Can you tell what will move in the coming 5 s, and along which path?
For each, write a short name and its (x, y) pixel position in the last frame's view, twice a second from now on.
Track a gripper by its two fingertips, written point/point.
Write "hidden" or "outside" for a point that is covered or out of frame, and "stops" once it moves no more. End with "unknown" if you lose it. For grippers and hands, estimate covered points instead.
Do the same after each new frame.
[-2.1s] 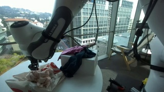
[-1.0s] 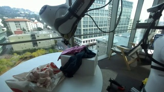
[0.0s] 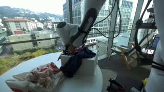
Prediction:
pink cloth: (72, 51) (72, 51) (72, 51) (72, 48) (67, 45) (65, 48) (68, 55) (69, 57) (68, 56) stops
gripper: (73, 49)/(68, 55) (74, 49)/(69, 54) (73, 51)/(71, 53) (70, 45)/(70, 45) (66, 31)/(66, 31) (64, 39)/(63, 39) (70, 47)/(70, 47) (74, 51)/(73, 51) (76, 46)/(71, 49) (72, 38)/(67, 45) (72, 39)/(68, 47)

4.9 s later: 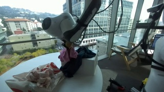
pink cloth: (68, 54) (68, 58) (67, 63) (64, 67) (63, 72) (62, 74) (63, 74) (64, 75) (64, 72) (56, 66) (42, 63)
gripper: (73, 38)/(69, 45) (74, 46)/(67, 52) (72, 54)/(64, 58) (69, 58)/(61, 62) (69, 63)/(62, 69) (68, 69)/(61, 76) (66, 70)/(61, 78) (67, 72)/(65, 76) (65, 69)/(64, 70) (55, 58)/(55, 59) (37, 55)/(36, 55)

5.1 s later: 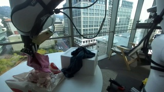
pink cloth: (38, 62) (39, 73) (40, 77) (41, 75) (41, 74) stops
dark blue cloth: (77, 61) (77, 61) (77, 61) (77, 61) (77, 61) (77, 61) (77, 61) (77, 61) (77, 61) (76, 59) (75, 58)
gripper: (34, 56)/(34, 57) (35, 70)/(34, 71) (43, 79)/(42, 80) (43, 75)/(41, 80) (49, 58)/(44, 66) (64, 42)/(60, 49) (80, 39)/(75, 46) (88, 45)/(81, 50) (88, 50)/(80, 53) (85, 54)/(80, 55) (81, 54)/(80, 54)

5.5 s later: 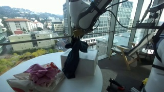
dark blue cloth: (73, 57) (75, 35) (76, 19) (75, 31) (75, 42) (75, 52) (74, 56) (73, 57) (72, 59) (72, 60) (72, 60)
gripper: (78, 41)/(78, 41) (76, 16)/(75, 16) outside/(77, 0) (74, 16)/(73, 17) (75, 33)/(74, 34) (76, 46)/(76, 47) (78, 53)/(76, 54) (78, 49)/(73, 53) (78, 51)/(72, 56) (79, 55)/(73, 61) (77, 56)/(74, 59)

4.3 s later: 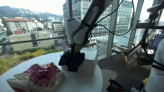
dark blue cloth: (72, 60) (72, 60) (71, 60) (63, 56) (53, 60) (44, 68) (42, 71) (42, 74) (42, 74) (42, 71) (42, 71)
gripper: (79, 54)/(73, 59) (79, 56)/(74, 60) (75, 56)/(74, 57) (68, 52)/(66, 53) (55, 53)/(54, 54) (44, 62)/(43, 64) (42, 70)/(42, 71) (44, 73)/(43, 75) (44, 72)/(43, 75) (44, 62)/(39, 70) (46, 56)/(40, 64)

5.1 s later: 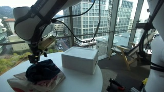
white and red plastic bag: (37, 80) (37, 80) (37, 80) (37, 80) (37, 80) (37, 80) (35, 79) (35, 79) stops
gripper: (46, 57)/(39, 65) (48, 69)/(40, 79) (51, 77)/(43, 89) (52, 83)/outside (53, 86)/outside (51, 86)/outside (46, 87)/outside (42, 85)/outside (44, 81)/outside (45, 82)/(41, 91) (45, 84)/(44, 86)

